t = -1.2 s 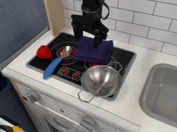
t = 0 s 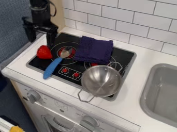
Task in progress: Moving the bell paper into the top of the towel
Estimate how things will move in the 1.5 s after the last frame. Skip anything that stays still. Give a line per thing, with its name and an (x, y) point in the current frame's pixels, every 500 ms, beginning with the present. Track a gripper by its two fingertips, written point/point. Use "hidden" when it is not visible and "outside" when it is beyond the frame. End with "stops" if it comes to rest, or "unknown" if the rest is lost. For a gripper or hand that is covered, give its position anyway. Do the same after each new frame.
red toy bell pepper: (44, 53) (42, 53) (43, 51) (67, 42)
black robot gripper: (32, 42)/(50, 47) (31, 53)/(49, 56) (34, 53)/(51, 57) (60, 44)/(75, 48)

